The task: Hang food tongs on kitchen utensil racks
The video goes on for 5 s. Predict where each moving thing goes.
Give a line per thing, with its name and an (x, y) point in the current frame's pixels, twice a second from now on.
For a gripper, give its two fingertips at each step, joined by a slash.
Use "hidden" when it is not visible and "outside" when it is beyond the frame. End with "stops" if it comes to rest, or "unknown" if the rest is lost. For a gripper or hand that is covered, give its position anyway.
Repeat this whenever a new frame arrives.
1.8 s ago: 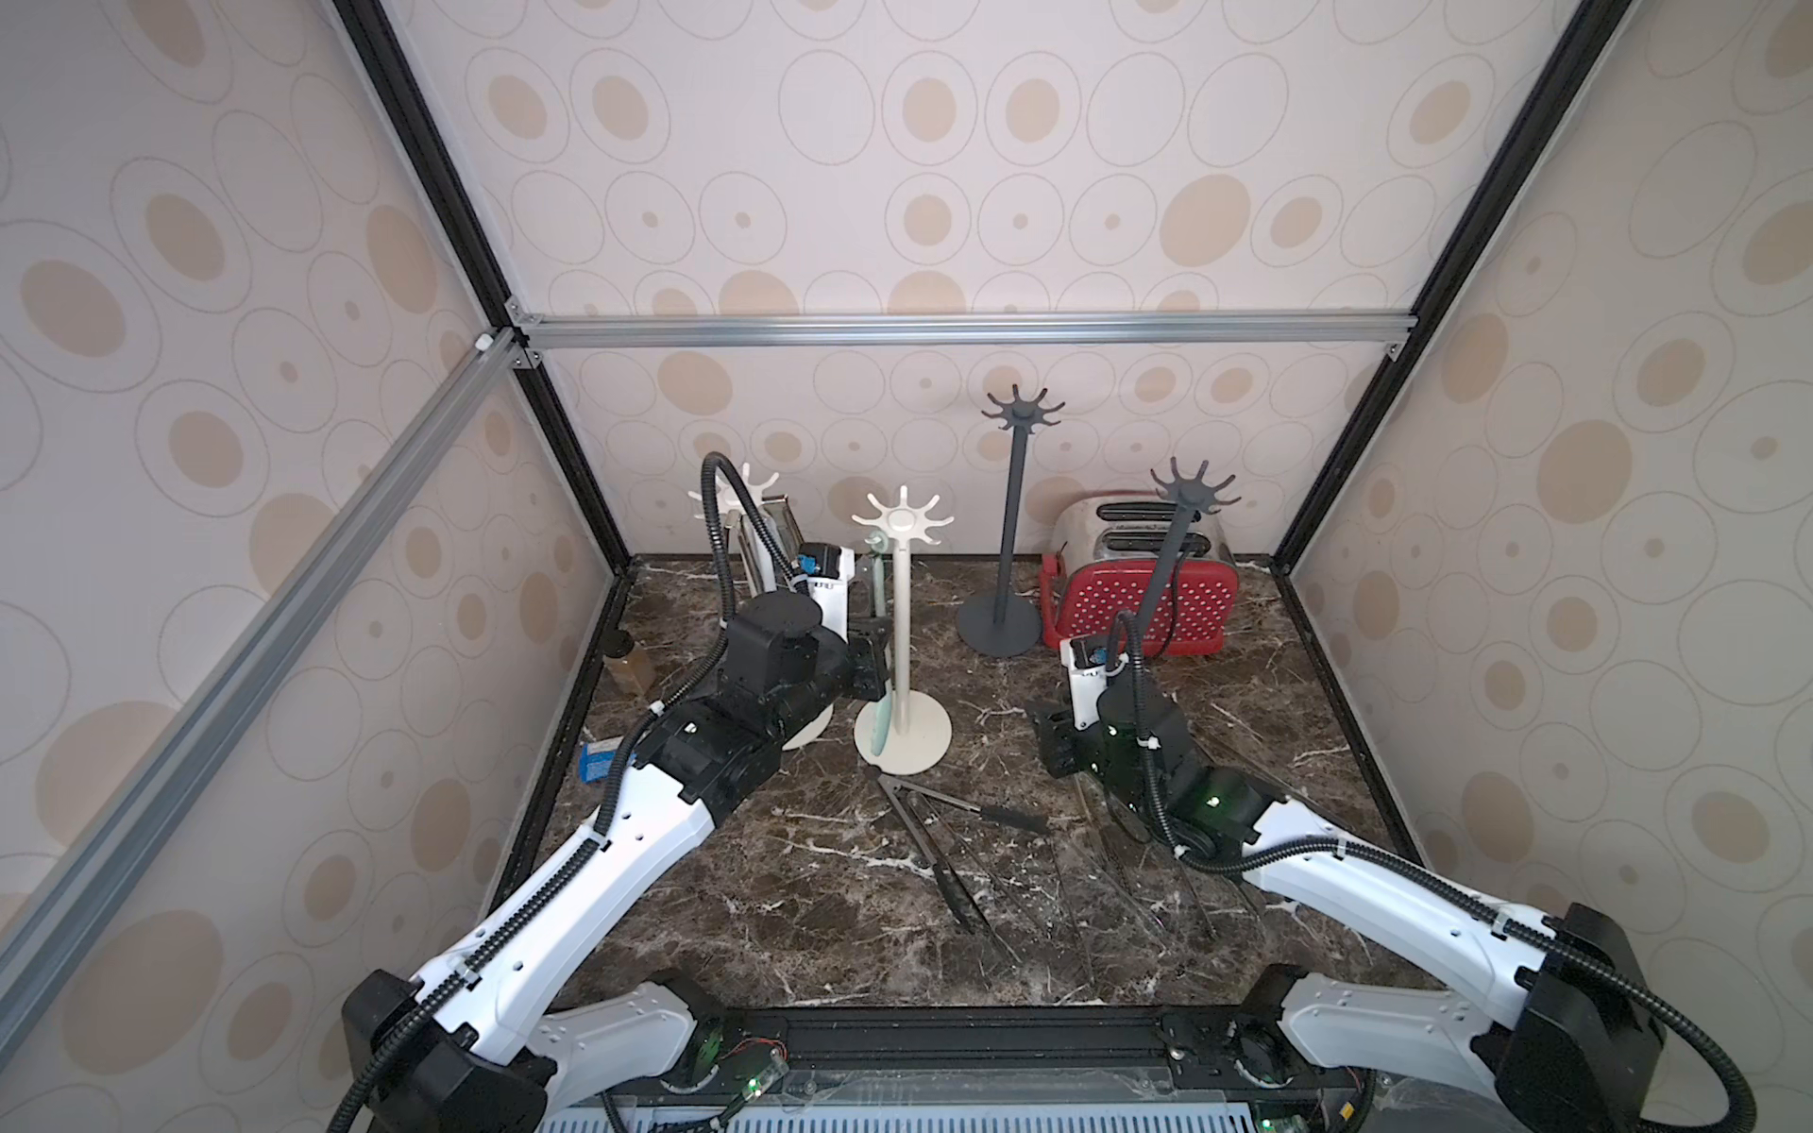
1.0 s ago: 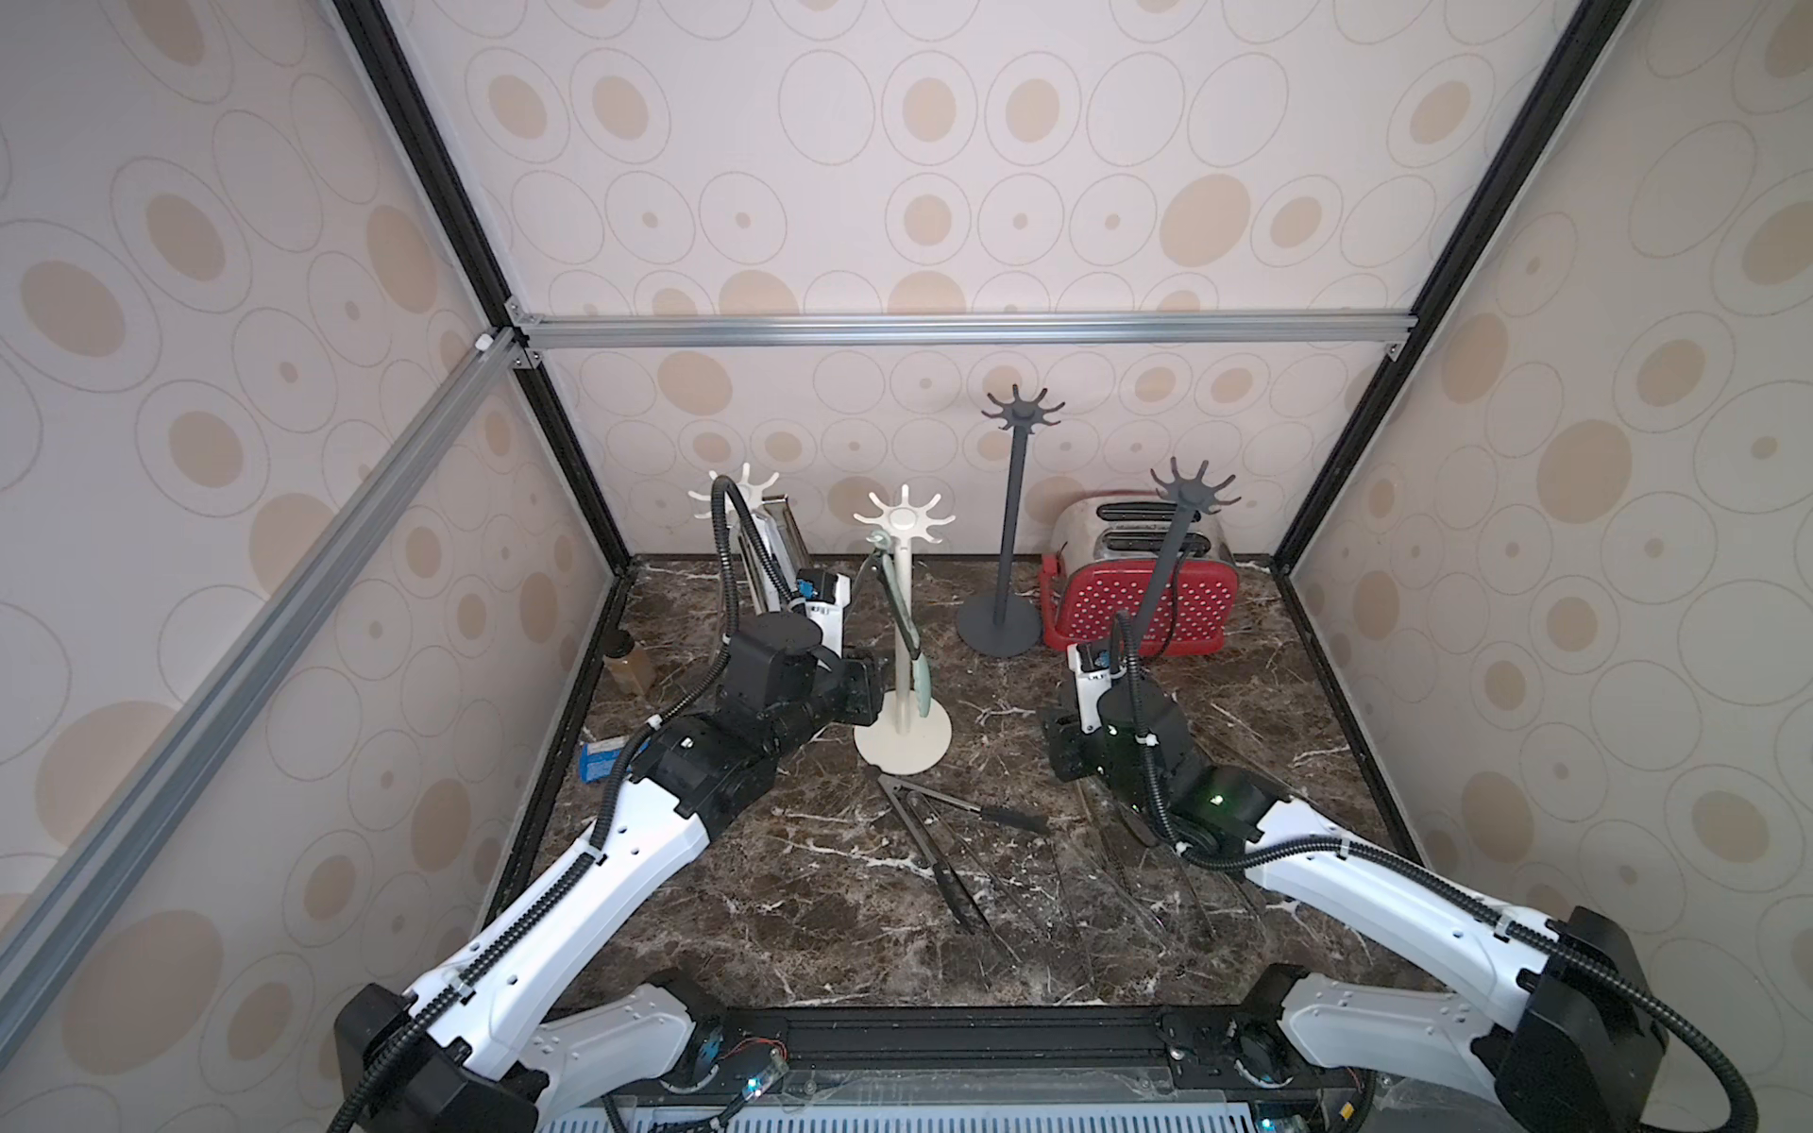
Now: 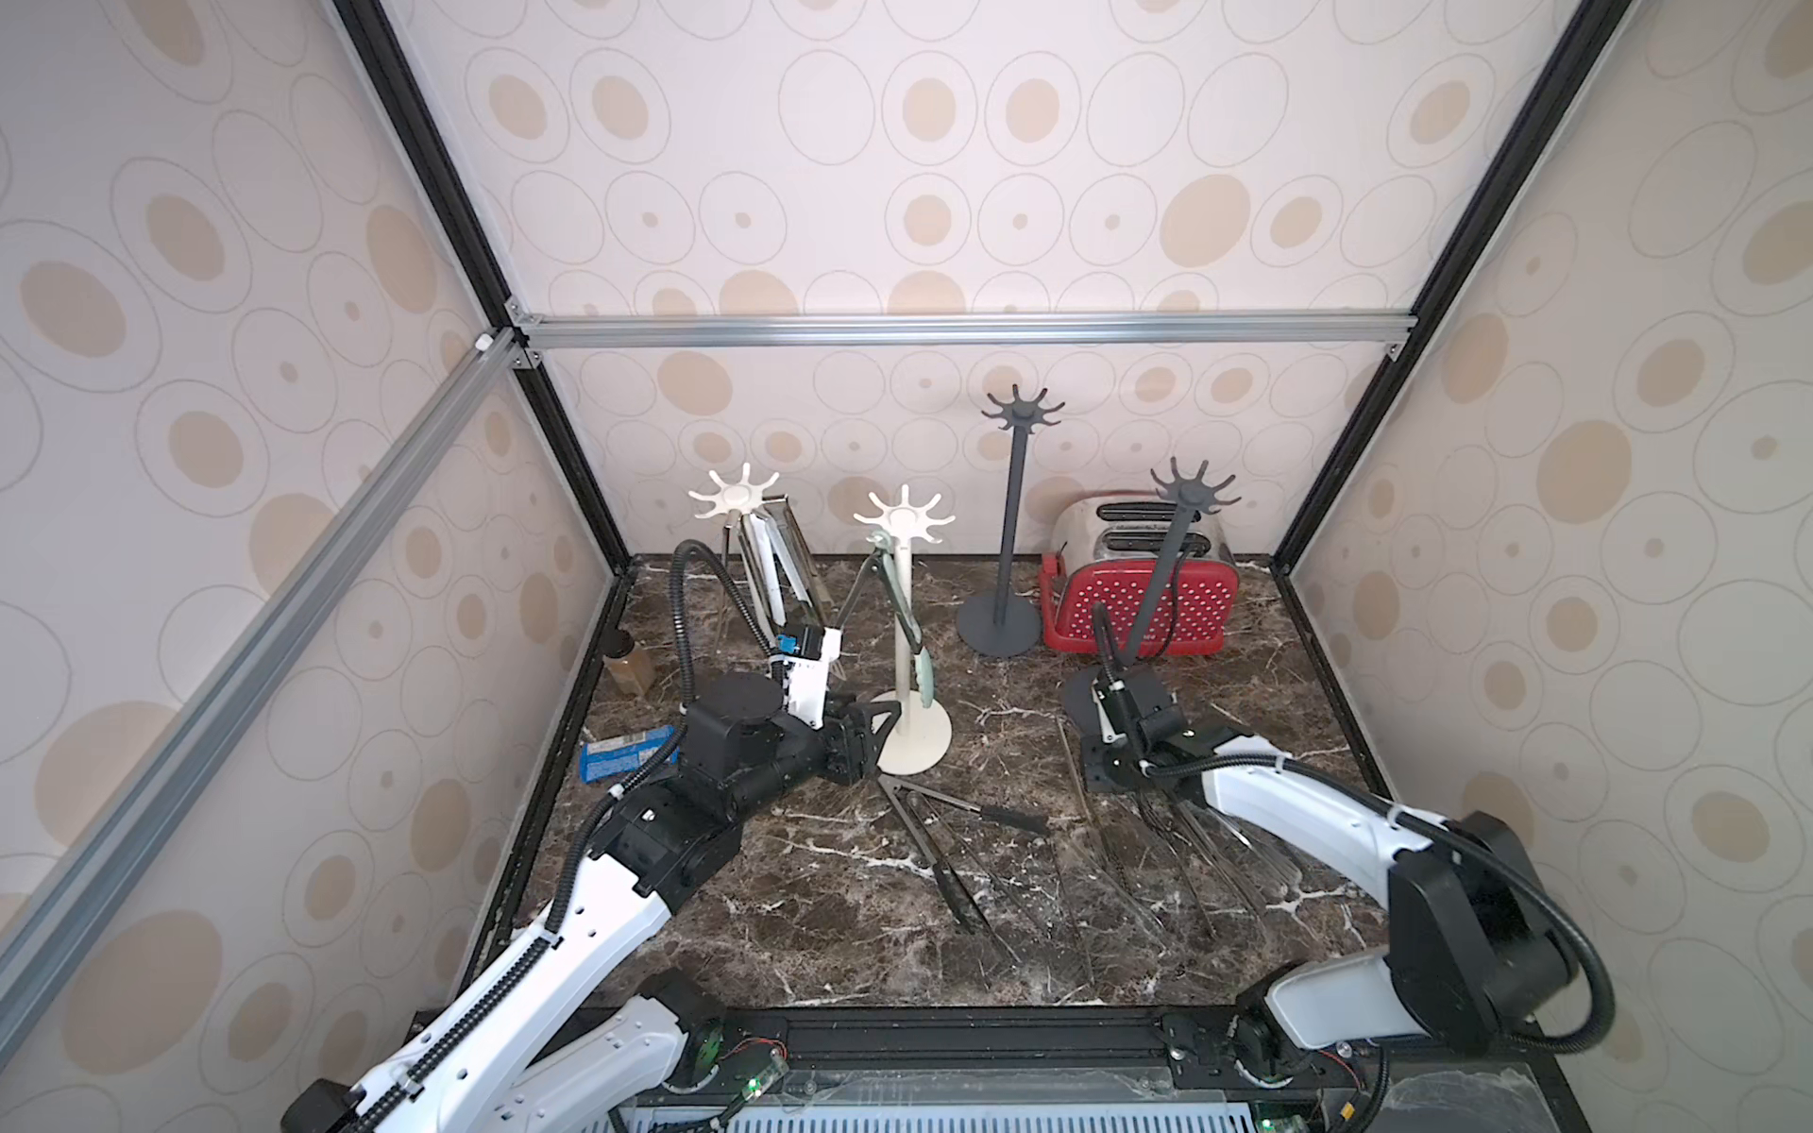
shiny steel tongs: (1139, 813) (1139, 813) (1139, 813) (1134, 803) (1130, 793) (1091, 735) (1051, 674) (1023, 624) (994, 598) (985, 607) (977, 616)
robot's right gripper: (1086, 762)/(1107, 761) (1052, 751)/(1069, 750) (1056, 761)/(1068, 760) (1061, 760)/(1064, 760) (1064, 736)/(1066, 735) (1049, 695)/(1051, 694) (1022, 648)/(1025, 646) (997, 578)/(999, 576) (970, 569)/(972, 567) (958, 577)/(960, 576) (948, 586)/(949, 585)

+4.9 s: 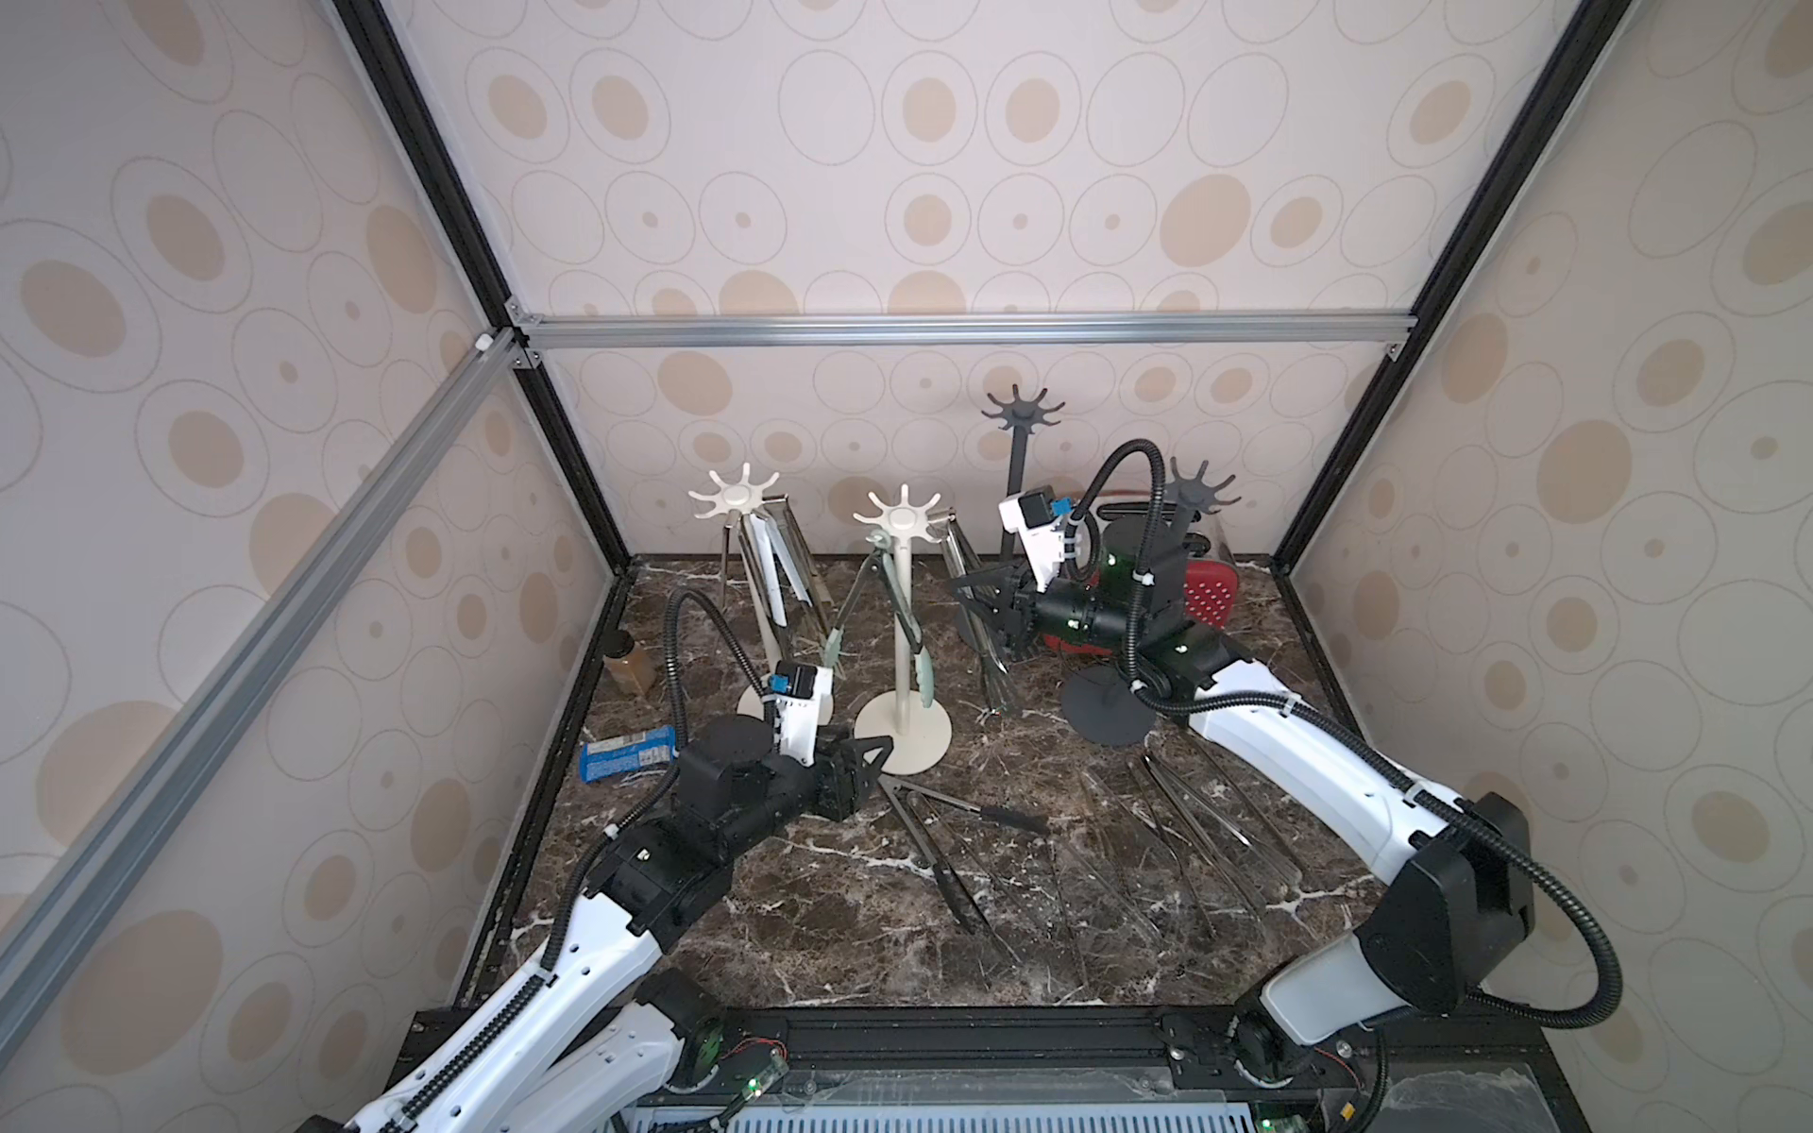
robot's left gripper: (854, 735)/(890, 744) (854, 736)/(890, 744) (853, 736)/(891, 744) (853, 735)/(892, 744) (852, 736)/(892, 744) (852, 736)/(892, 744) (852, 736)/(892, 744) (852, 738)/(892, 746) (862, 778)/(896, 776) (900, 827)/(931, 821) (909, 831)/(933, 822)
robot's right gripper: (948, 585)/(950, 583) (946, 591)/(948, 590) (946, 592)/(947, 590) (946, 592)/(947, 590) (939, 607)/(943, 603) (938, 632)/(948, 624) (940, 644)/(956, 630) (980, 628)/(1002, 613) (1021, 646)/(1047, 633) (1046, 679)/(1074, 665) (1058, 697)/(1086, 682)

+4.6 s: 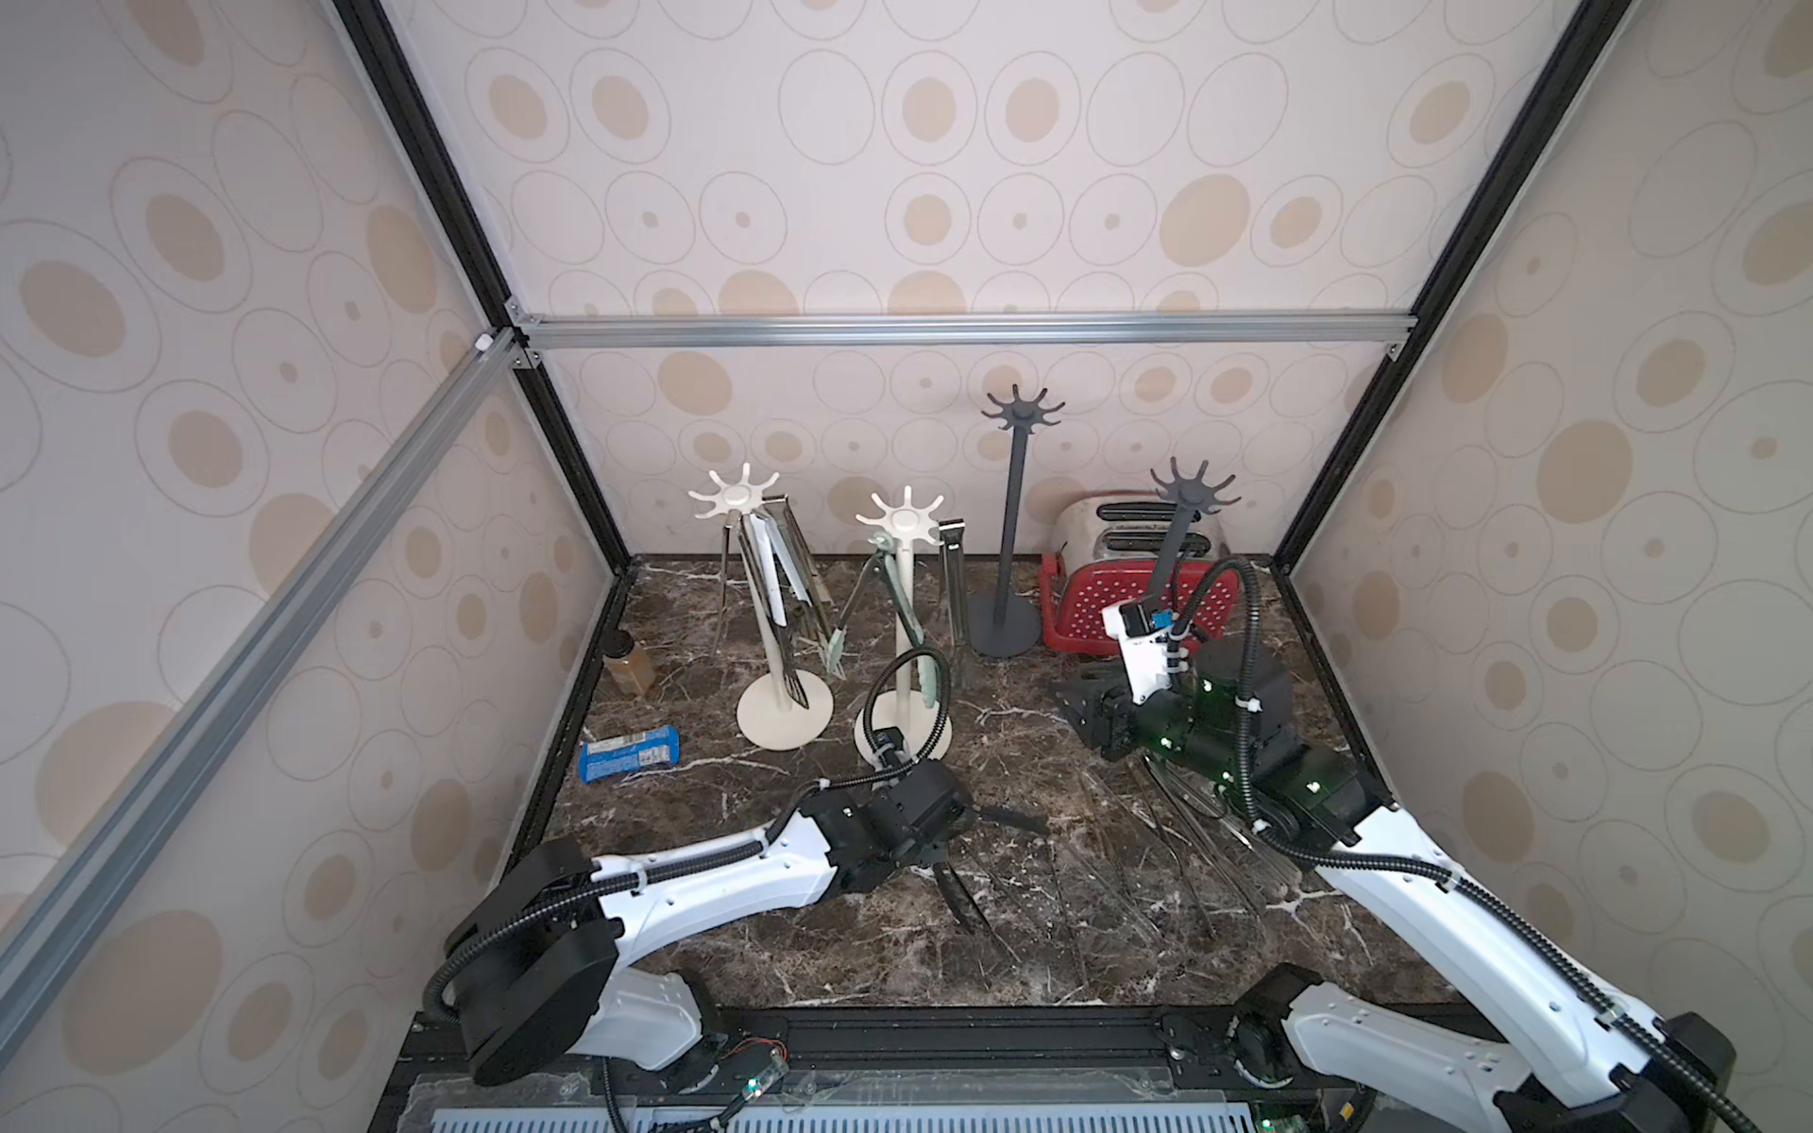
black-tipped tongs: (957, 836) (957, 836) (957, 836) (957, 836) (957, 836) (957, 837) (954, 844) (947, 841) (935, 833) (909, 819) (898, 780)
robot's left gripper: (907, 829)/(936, 823) (909, 834)/(932, 825) (909, 840)/(924, 832) (909, 844)/(924, 837) (913, 846)/(928, 838) (926, 839)/(931, 836) (923, 842)/(928, 840) (903, 839)/(908, 837) (899, 816)/(904, 815) (871, 808)/(877, 808) (862, 769)/(868, 771)

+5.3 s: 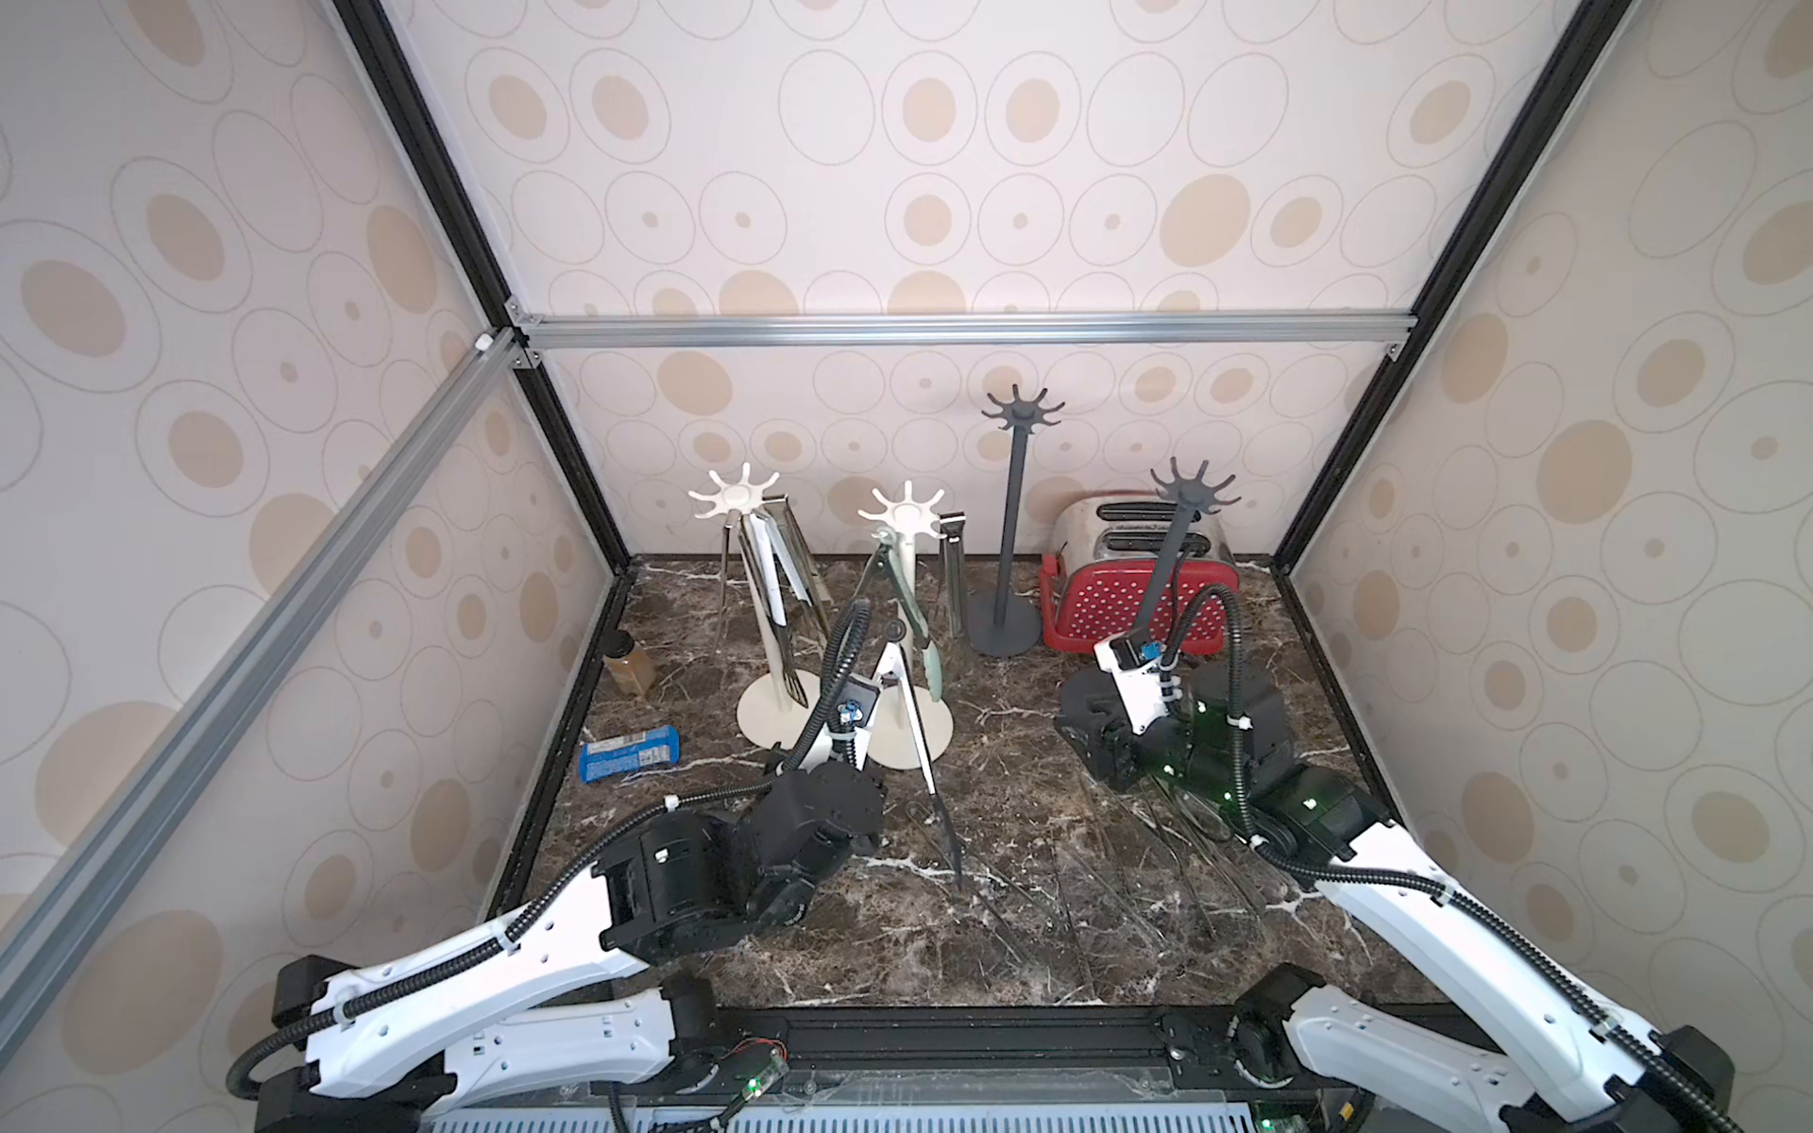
black-tipped tongs: (892, 759) (898, 693) (906, 668) (906, 659) (907, 658) (909, 662) (909, 663) (914, 654) (916, 640) (915, 623) (913, 621)
robot's left gripper: (855, 735)/(862, 737) (858, 670)/(865, 672) (872, 653)/(878, 656) (859, 639)/(866, 641) (869, 637)/(876, 640) (868, 640)/(875, 643) (868, 648)/(875, 650) (873, 643)/(880, 645) (870, 645)/(887, 650) (862, 646)/(893, 656) (858, 645)/(907, 660)

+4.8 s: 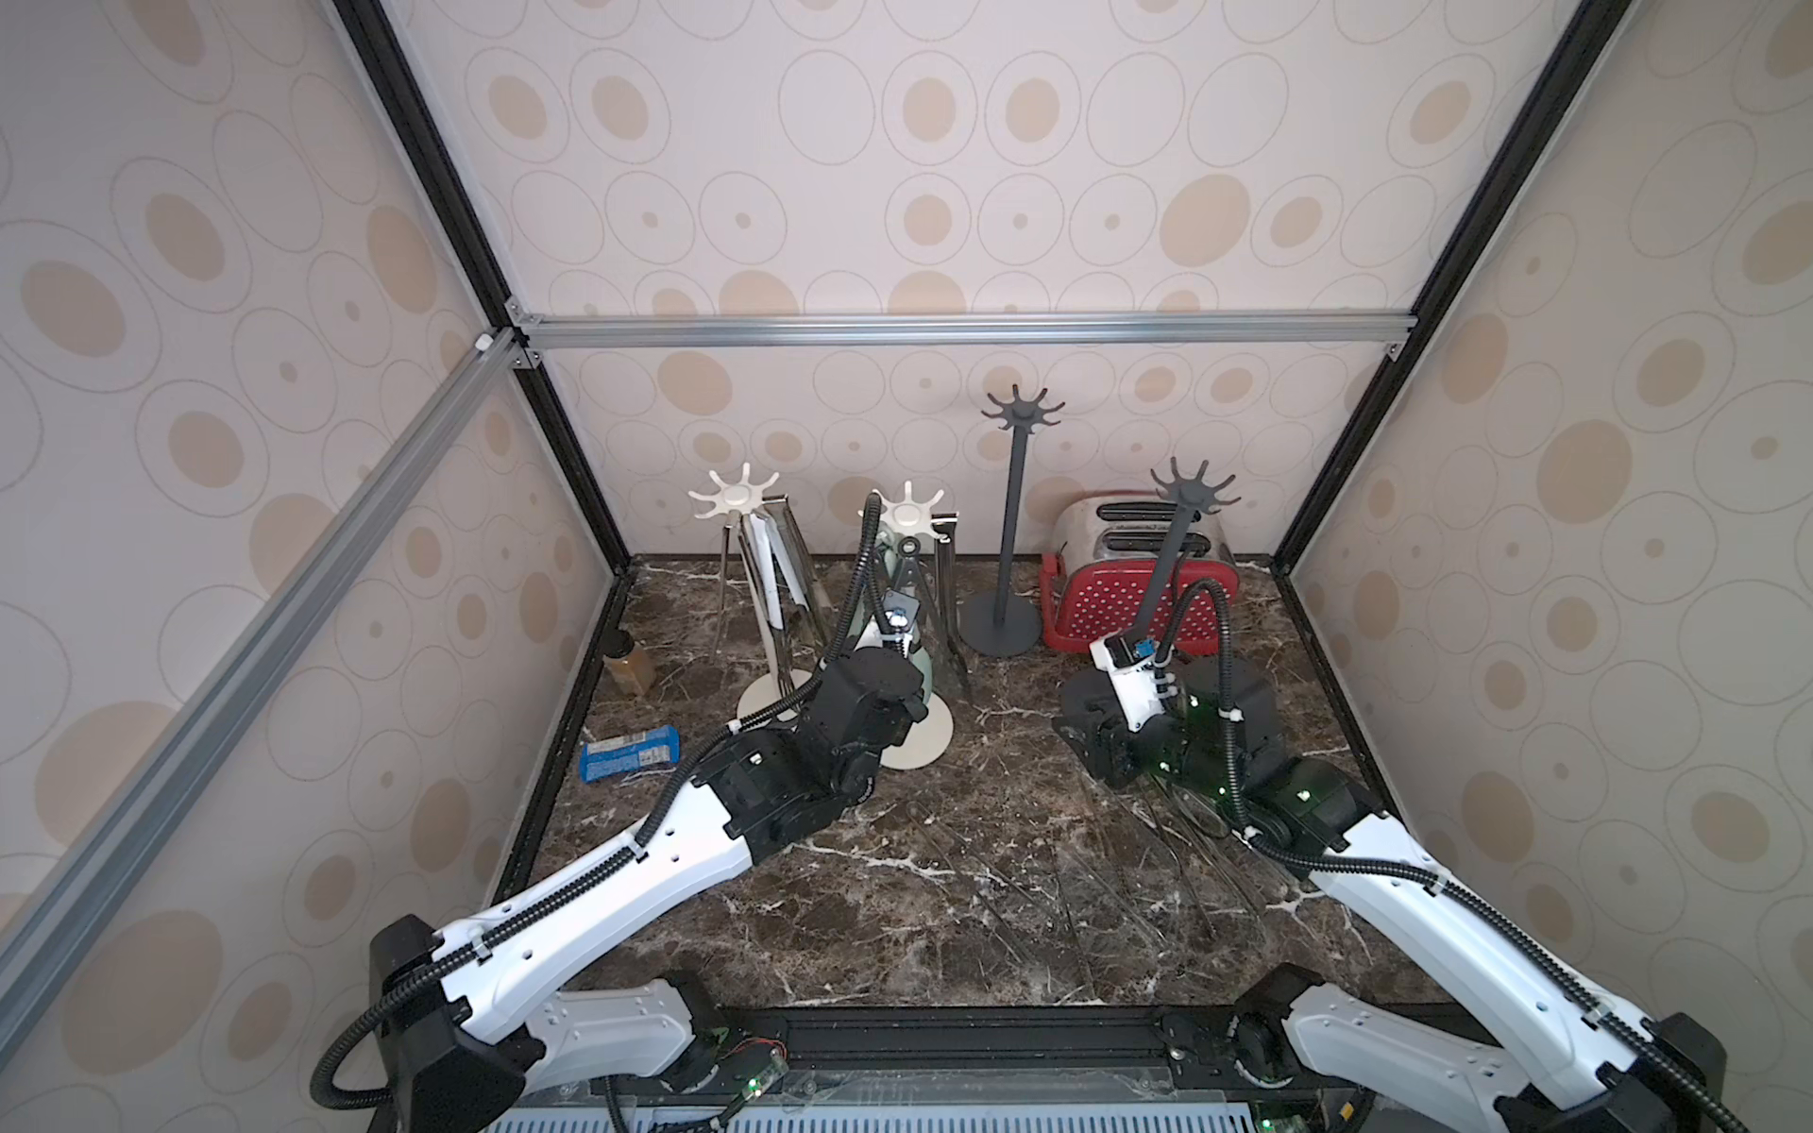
dark grey utensil rack: (1009, 533) (1009, 533) (1009, 533) (1009, 533) (1009, 533) (1009, 533) (1006, 533) (1012, 548) (1018, 586) (1028, 620) (1033, 643)
robot's left gripper: (858, 645)/(900, 658) (850, 644)/(913, 661) (835, 681)/(909, 705) (838, 711)/(913, 742) (844, 719)/(917, 751) stops
robot's right gripper: (1056, 717)/(1084, 700) (1062, 713)/(1093, 696) (1031, 679)/(1066, 666) (992, 603)/(1038, 594) (985, 555)/(1032, 549) (979, 520)/(1024, 515) (998, 511)/(1012, 509) (1001, 518)/(1011, 517) (1008, 561)/(1019, 558) (1021, 596)/(1033, 594) (1032, 617)/(1043, 615)

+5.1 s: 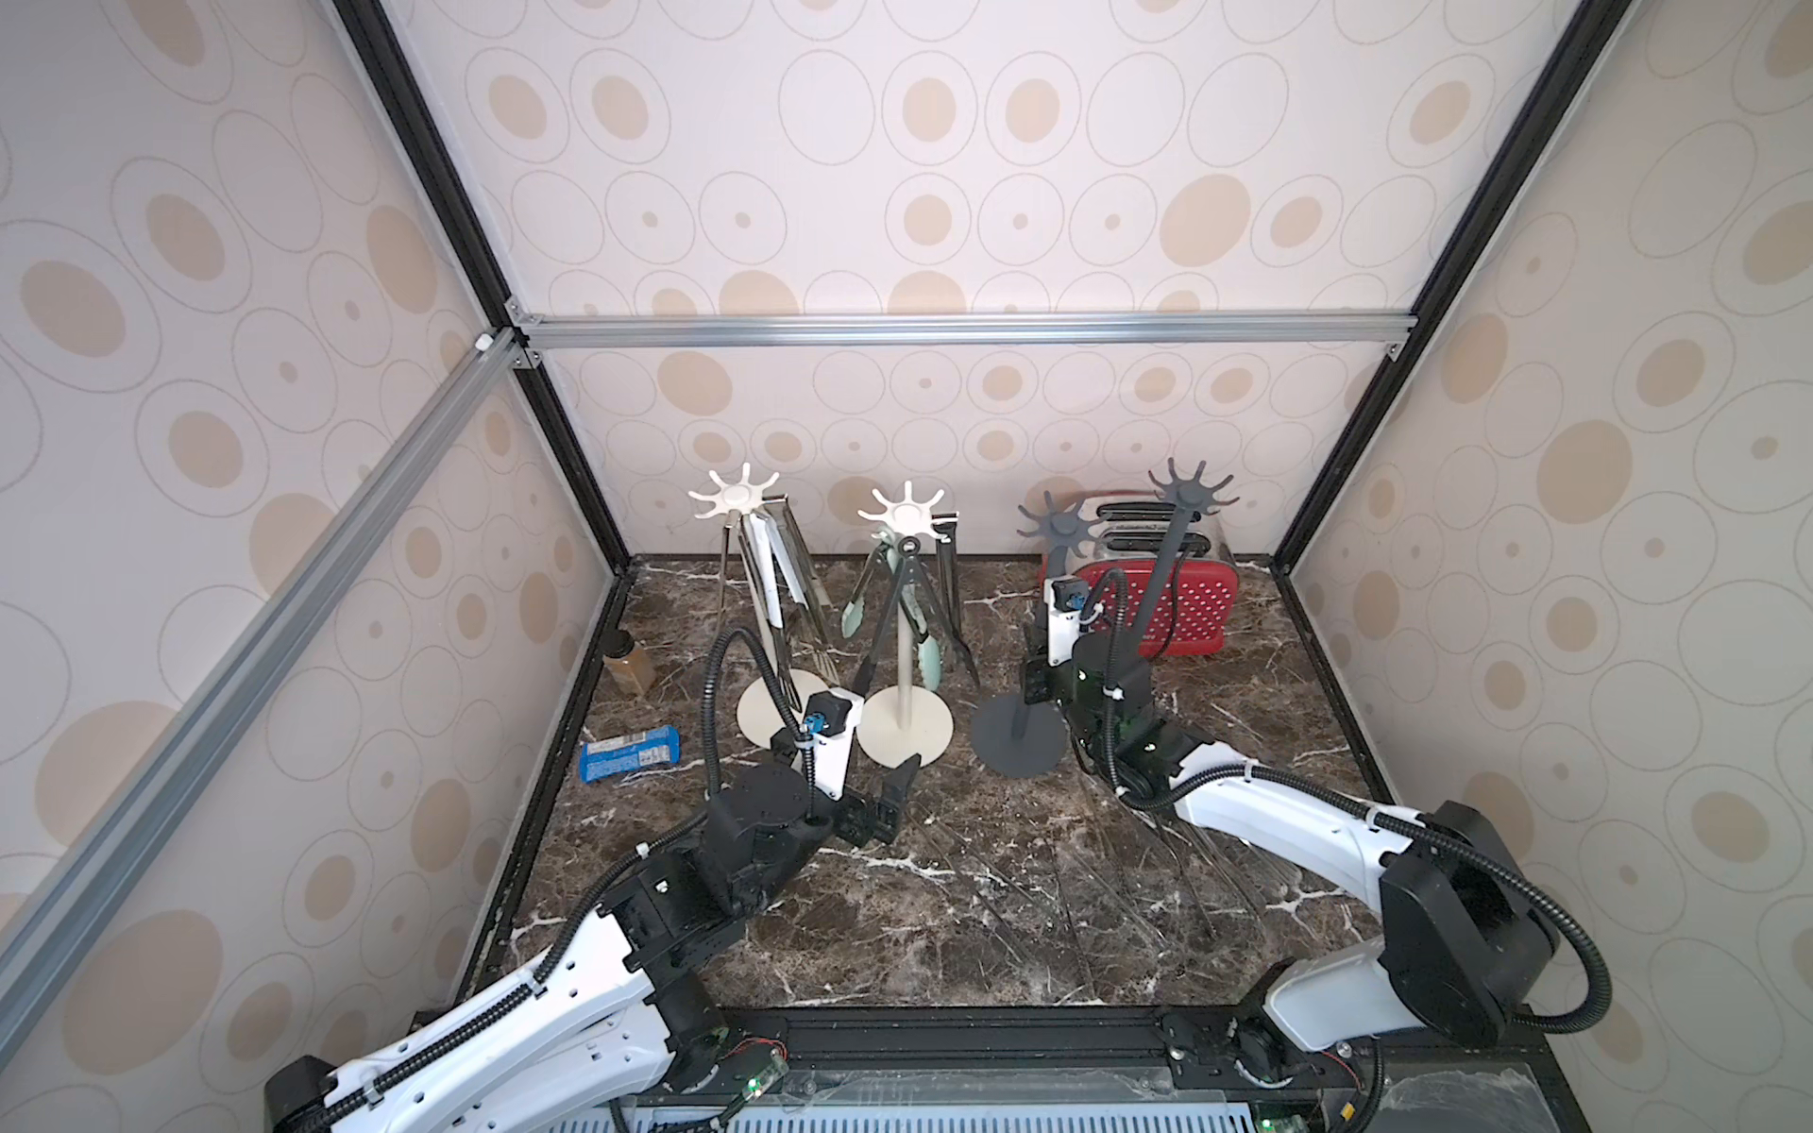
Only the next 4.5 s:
thin dark metal tongs: (1246, 816) (1246, 816) (1246, 816) (1246, 816) (1246, 816) (1246, 816) (1246, 816) (1249, 811) (1261, 799) (1265, 769)
robot's left gripper: (844, 728)/(916, 758) (845, 728)/(916, 758) (847, 730)/(918, 759) (847, 734)/(918, 761) (848, 754)/(916, 776) (864, 777)/(926, 794) stops
robot's right gripper: (1029, 624)/(1041, 621) (1031, 628)/(1042, 626) (1028, 629)/(1047, 626) (1014, 637)/(1061, 629) (1053, 661)/(1106, 652) (1189, 713)/(1235, 723) (1200, 761)/(1235, 771) (1203, 763)/(1232, 770) (1238, 761)/(1258, 767) (1246, 744)/(1251, 745)

